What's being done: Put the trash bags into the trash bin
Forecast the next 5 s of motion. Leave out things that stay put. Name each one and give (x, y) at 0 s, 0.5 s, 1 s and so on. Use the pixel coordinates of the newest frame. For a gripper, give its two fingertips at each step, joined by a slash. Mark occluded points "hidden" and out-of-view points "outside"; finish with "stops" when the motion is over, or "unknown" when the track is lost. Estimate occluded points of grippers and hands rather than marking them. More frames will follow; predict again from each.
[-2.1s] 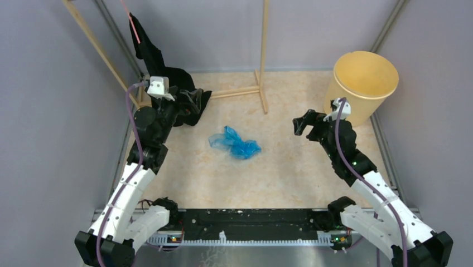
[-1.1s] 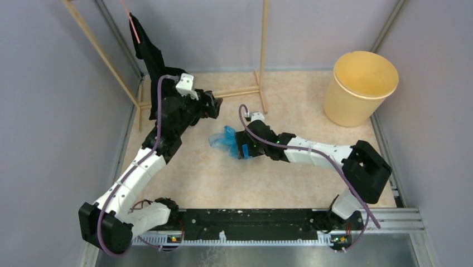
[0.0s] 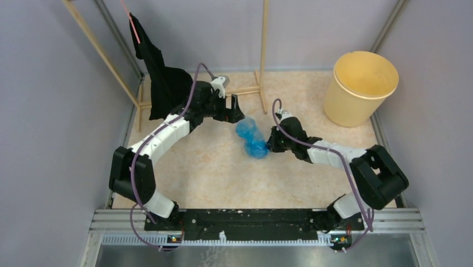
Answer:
blue plastic trash bag: (252, 138) (258, 141) (260, 143) (262, 143) (264, 142) (253, 136) (207, 109) (228, 129) (237, 142) (242, 145) (241, 144)
robot's left gripper: (228, 113)/(244, 117) (240, 119)/(253, 122) (238, 124)/(251, 126) (236, 125)/(251, 127) (241, 137)/(252, 138) (242, 124)/(242, 124) (216, 94)/(216, 94) (256, 141)/(256, 141) (238, 114)/(255, 121) (248, 134)/(261, 141) (245, 134)/(254, 138)
robot's right gripper: (266, 145)/(266, 145) (273, 141)/(273, 141) (275, 141)/(275, 141) (281, 140)/(281, 140) (283, 138)/(283, 138) (287, 144)/(290, 144) (278, 136)/(286, 135) (279, 132)/(286, 133) (265, 136)/(275, 138) (261, 147)/(271, 150) (263, 147)/(273, 150)

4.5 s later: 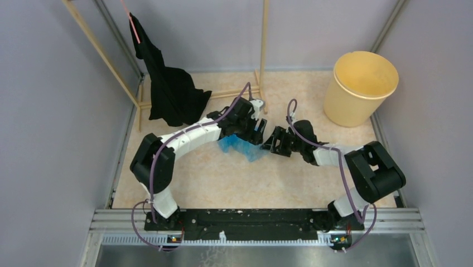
blue plastic trash bag: (242, 145) (241, 144) (242, 141) (246, 135) (250, 132) (248, 129) (250, 122) (248, 115) (246, 105) (243, 95) (247, 124)
robot's left gripper: (248, 134)/(261, 141) (245, 134)/(254, 138) (251, 137)/(251, 137) (248, 120)/(248, 120) (249, 121)/(249, 121) (238, 117)/(238, 117) (231, 113)/(231, 113) (228, 49)/(228, 49) (224, 157)/(224, 157) (205, 99)/(205, 99) (211, 156)/(212, 156)
robot's right gripper: (261, 147)/(271, 150) (263, 147)/(273, 151) (263, 151)/(273, 154) (259, 142)/(267, 148) (261, 131)/(267, 134) (270, 137)/(271, 138) (275, 126)/(276, 126) (265, 61)/(266, 61) (280, 148)/(281, 148) (282, 93)/(283, 92) (279, 151)/(279, 151)

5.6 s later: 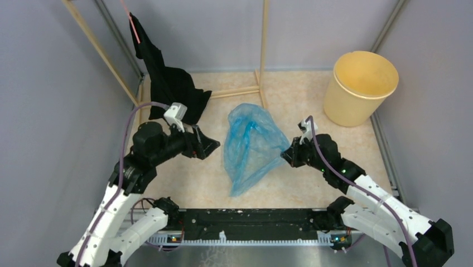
blue plastic trash bag: (252, 145) (253, 145) (254, 142) (257, 113) (256, 69) (247, 145) (250, 162) (242, 148) (223, 123) (216, 127) (216, 139)
robot's left gripper: (204, 138)/(220, 143) (233, 148)/(249, 153) (245, 147)/(249, 148) (250, 85)/(250, 85) (223, 128)/(223, 128) (209, 126)/(209, 126) (206, 146)/(206, 146) (202, 129)/(202, 129) (197, 93)/(197, 93) (222, 122)/(222, 122) (234, 153)/(242, 159)
robot's right gripper: (282, 153)/(282, 153) (282, 153)/(282, 153) (283, 152)/(284, 152) (286, 108)/(286, 108) (280, 129)/(280, 129) (290, 113)/(290, 113) (283, 143)/(283, 143) (282, 126)/(282, 126) (282, 94)/(286, 93) (269, 116)/(283, 113) (272, 131)/(286, 132)

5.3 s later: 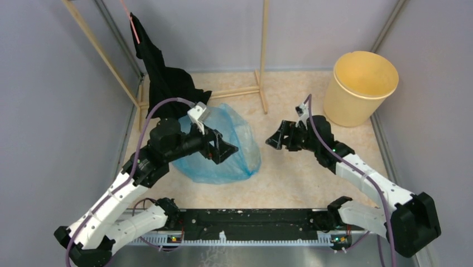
yellow trash bin: (361, 88) (361, 88) (361, 88) (361, 88) (365, 94) (369, 103) (346, 125) (341, 125) stops
robot's left gripper: (223, 136)/(238, 147) (239, 88)/(258, 98) (222, 86)/(242, 96) (226, 87)/(244, 97) (225, 89)/(242, 95) (222, 87)/(237, 92) (219, 86)/(234, 90) (216, 85)/(233, 89) (195, 80)/(215, 82) (193, 80)/(212, 81) (199, 82)/(215, 82)
robot's right gripper: (267, 140)/(280, 141) (277, 130)/(294, 128) (318, 85)/(347, 83) (331, 82)/(356, 78) (333, 78)/(348, 76) (336, 90)/(336, 90) (315, 118)/(316, 118) (301, 111)/(319, 108) (243, 133)/(258, 127) (242, 129)/(255, 127) (238, 129)/(244, 129)

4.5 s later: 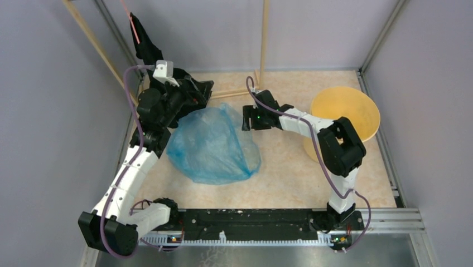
blue plastic trash bag: (214, 145) (214, 145) (231, 134) (249, 122) (256, 118) (257, 120) (259, 119) (272, 106) (323, 84) (368, 98) (386, 87)
robot's left gripper: (192, 79)/(211, 81) (199, 82)/(215, 82) (203, 82)/(219, 84) (240, 98)/(251, 104) (240, 98)/(252, 102) (240, 107)/(258, 111) (243, 108)/(243, 108) (252, 90)/(252, 90) (317, 49)/(317, 49) (356, 62)/(356, 62) (342, 47)/(342, 47)
robot's right gripper: (242, 129)/(255, 128) (239, 128)/(247, 127) (247, 119)/(247, 119) (262, 103)/(262, 103) (263, 101)/(263, 101) (261, 102)/(261, 102) (263, 105)/(263, 105) (304, 85)/(304, 85) (394, 67)/(394, 67) (443, 66)/(443, 66) (423, 55)/(423, 55)

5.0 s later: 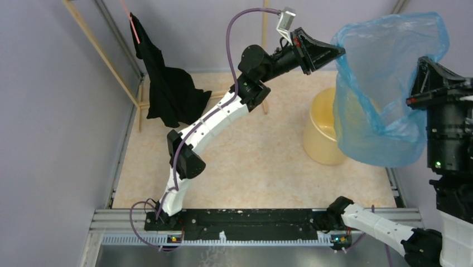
blue plastic trash bag: (387, 87) (354, 90) (344, 97) (333, 105) (314, 102) (294, 97) (279, 95) (274, 100) (272, 102) stops
yellow trash bin: (341, 125) (341, 125) (336, 124) (331, 123) (313, 120) (292, 119) (279, 119) (279, 119) (280, 119) (282, 120) (284, 121)
robot's left gripper: (342, 48)/(342, 48) (319, 65)/(319, 65) (309, 82)/(309, 82) (299, 104)/(299, 104) (267, 107)/(267, 107) (255, 94)/(255, 94) (236, 85)/(236, 85) (225, 88)/(225, 88) (225, 89)/(225, 89) (224, 88)/(224, 88) (231, 96)/(231, 96)
robot's right gripper: (424, 55)/(424, 55) (356, 62)/(356, 62) (337, 94)/(337, 94) (307, 112)/(307, 112) (269, 121)/(269, 121) (289, 90)/(289, 90) (290, 75)/(295, 74) (327, 100)/(353, 98) (303, 121)/(315, 121) (276, 112)/(281, 112) (286, 110)/(299, 111)

